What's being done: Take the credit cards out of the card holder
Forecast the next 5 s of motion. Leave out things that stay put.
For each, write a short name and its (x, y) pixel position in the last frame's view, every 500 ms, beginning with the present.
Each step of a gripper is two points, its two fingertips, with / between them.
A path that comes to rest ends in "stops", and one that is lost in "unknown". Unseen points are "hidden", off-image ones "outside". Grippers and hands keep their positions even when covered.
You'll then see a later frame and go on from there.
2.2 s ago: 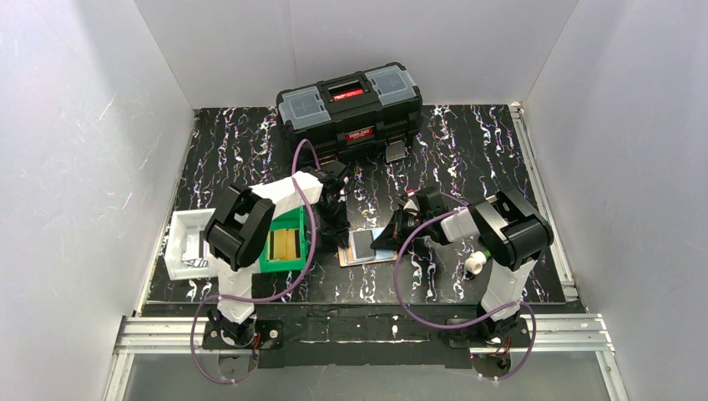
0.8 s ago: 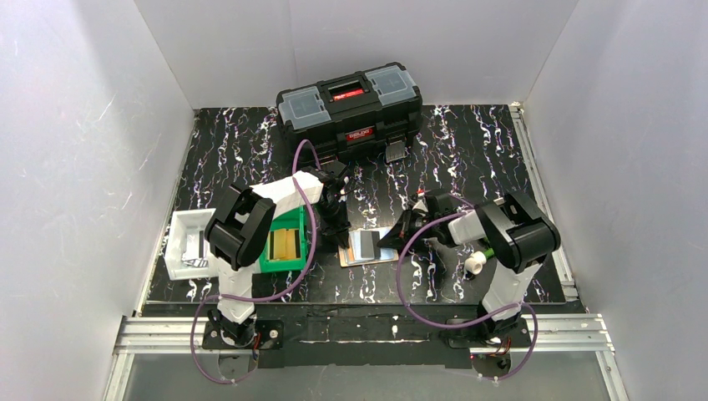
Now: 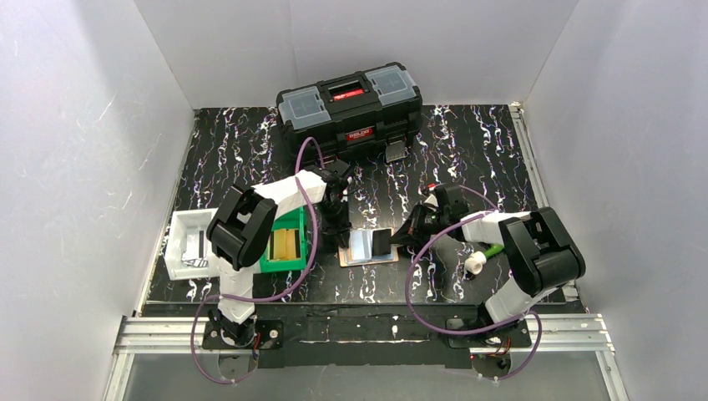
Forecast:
black credit card: (382, 243) (384, 239) (382, 227) (381, 216) (381, 216) (348, 215) (292, 214) (262, 222) (247, 233) (243, 241) (243, 241)
left gripper: (344, 247)/(348, 246) (333, 234)/(360, 231) (354, 229)/(378, 215) (369, 220)/(386, 206) (378, 215)/(385, 209) (349, 213)/(351, 211) (292, 212)/(295, 210) (262, 217)/(265, 216) (246, 224)/(253, 222) (243, 223)/(265, 221) (249, 215)/(276, 216)
right gripper: (389, 239)/(392, 243) (391, 235)/(393, 238) (390, 224)/(391, 227) (390, 212)/(391, 216) (391, 206)/(395, 222) (392, 207)/(402, 228) (393, 213)/(409, 231) stops

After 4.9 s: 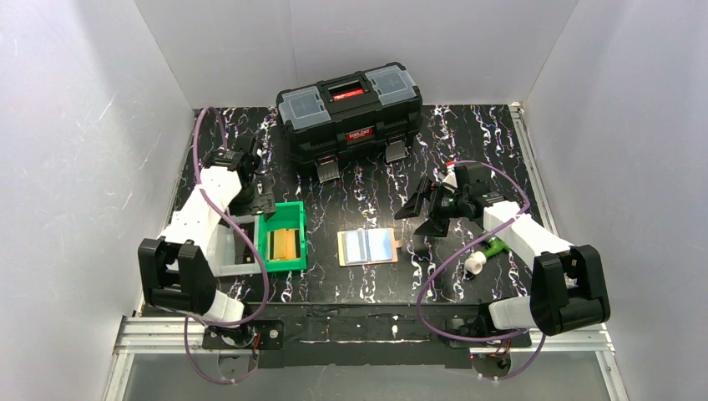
left gripper: (246, 215)/(273, 216) (270, 219)/(298, 214) (295, 223)/(322, 212) (307, 225)/(334, 212) (305, 226)/(333, 214) (310, 230)/(337, 220) (343, 245)/(355, 240) (350, 248)/(356, 246) (355, 244)/(361, 243) (368, 239)/(379, 237) (359, 238)/(367, 237)
right gripper: (395, 216)/(415, 233) (378, 225)/(400, 235) (362, 234)/(386, 238) (355, 242)/(376, 241) (358, 247)/(370, 246) (362, 250)/(367, 249) (363, 250)/(367, 249) (362, 247)/(370, 247) (367, 235)/(387, 238) (383, 228)/(404, 232) (377, 230)/(396, 236)

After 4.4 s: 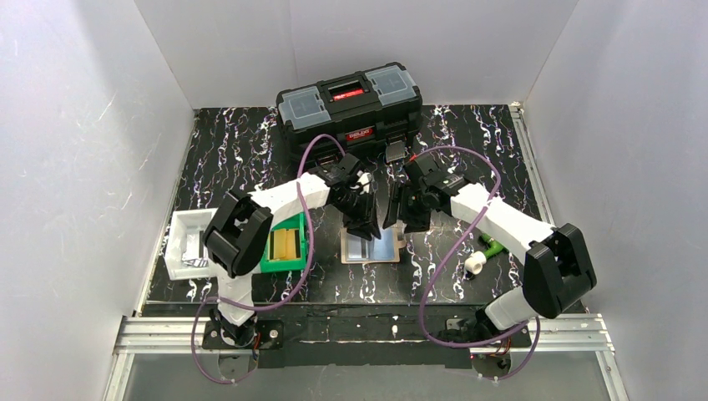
left gripper: (370, 239)/(381, 237) (360, 238)/(369, 237) (351, 238)/(358, 236) (344, 238)/(349, 237) (343, 243)/(349, 242) (344, 244)/(350, 243) (347, 244)/(352, 243) stops
right gripper: (384, 227)/(405, 231) (378, 230)/(397, 235) (372, 233)/(389, 239) (366, 236)/(382, 242) (361, 239)/(374, 246) (361, 241)/(372, 248) (365, 243)/(372, 248) (368, 244)/(372, 247) (370, 245)/(372, 247) stops

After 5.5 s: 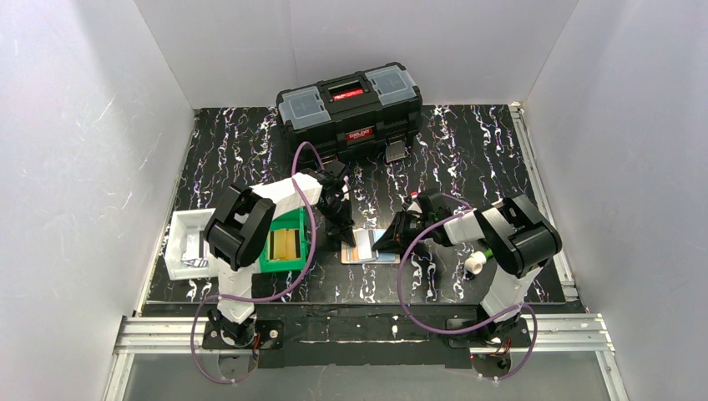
white card with black stripe: (366, 244) (367, 244) (370, 244) (370, 244) (373, 243) (380, 242) (385, 239) (386, 231) (382, 213) (376, 199) (375, 196)
left gripper: (351, 246)/(355, 245) (351, 246)/(355, 245) (351, 246)/(355, 245) (351, 246)/(355, 245) (351, 246)/(355, 245) (351, 246)/(355, 245) (346, 239)/(354, 237) (338, 225)/(355, 218) (346, 212)/(367, 197) (363, 207)/(375, 191) (372, 197)/(376, 192)
right gripper: (372, 246)/(374, 248) (375, 246)/(377, 248) (378, 245)/(380, 247) (377, 244)/(379, 246) (380, 243)/(382, 245) (387, 241)/(389, 244) (392, 238)/(394, 240) (393, 229)/(395, 233) (389, 212)/(391, 215) (383, 199)/(385, 203) (383, 197)/(384, 200)

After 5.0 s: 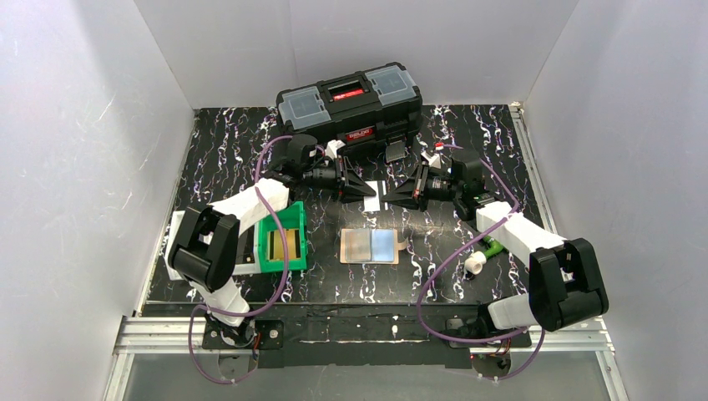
white card with black stripe: (375, 196) (377, 204) (358, 210) hidden hidden hidden hidden hidden hidden hidden hidden
left gripper: (374, 196)/(376, 193) (375, 204)/(377, 201) (356, 210)/(358, 207) (286, 214)/(289, 212) (227, 220)/(232, 219) (203, 226)/(207, 226) (200, 226)/(210, 226) (209, 228)/(232, 225) (254, 224)/(282, 216) (298, 218)/(326, 207) (297, 217)/(324, 206)
right gripper: (383, 197)/(384, 200) (380, 195)/(388, 214) (384, 202)/(401, 220) (384, 209)/(403, 225) (383, 216)/(403, 230) (382, 223)/(402, 236) (382, 224)/(401, 237) (383, 227)/(402, 239) (376, 231)/(401, 240) (355, 236)/(387, 238) (353, 240)/(377, 240)

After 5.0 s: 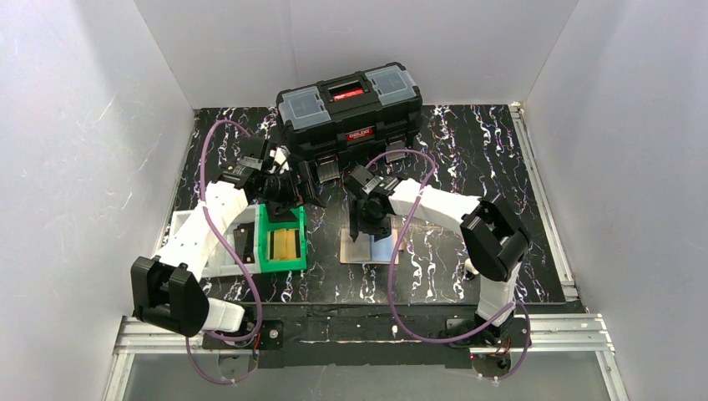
left gripper: (297, 217)/(324, 206) (297, 220)/(325, 208) (304, 225)/(332, 215) (326, 234)/(343, 230) (340, 243)/(352, 240) (347, 247)/(354, 245) (351, 246)/(356, 245) (360, 242)/(370, 241) (369, 239)/(388, 237) (364, 241)/(386, 239) (347, 235)/(366, 233)
right gripper: (353, 240)/(376, 240) (352, 245)/(372, 243) (361, 247)/(369, 245) (363, 248)/(368, 247) (362, 249)/(367, 248) (361, 249)/(367, 248) (362, 237)/(374, 238) (373, 225)/(391, 229) (388, 228)/(407, 232) (391, 230)/(410, 236) (380, 230)/(398, 236)

